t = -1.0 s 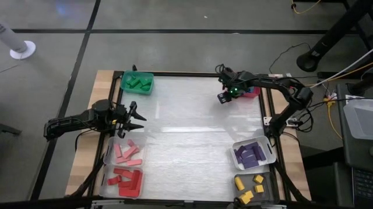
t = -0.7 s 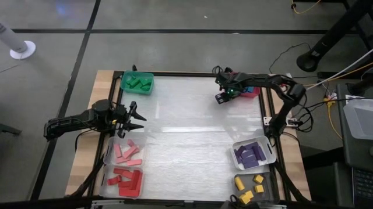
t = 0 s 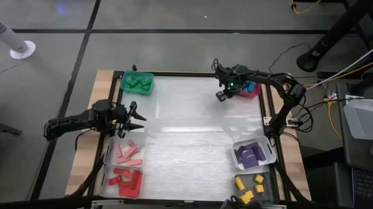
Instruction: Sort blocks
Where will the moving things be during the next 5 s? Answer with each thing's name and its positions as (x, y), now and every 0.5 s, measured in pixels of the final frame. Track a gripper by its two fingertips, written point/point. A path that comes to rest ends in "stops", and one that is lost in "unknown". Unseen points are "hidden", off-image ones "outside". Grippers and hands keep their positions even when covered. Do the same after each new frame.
robot's right gripper: (228, 98)/(230, 97) (241, 82)/(243, 79) (238, 85)/(243, 81) (220, 92)/(223, 86) (220, 94)/(223, 88) (235, 109)/(237, 102) (234, 118)/(235, 112) (229, 125)/(229, 118) (229, 126)/(229, 119) (234, 124)/(234, 117) (234, 124)/(233, 116)

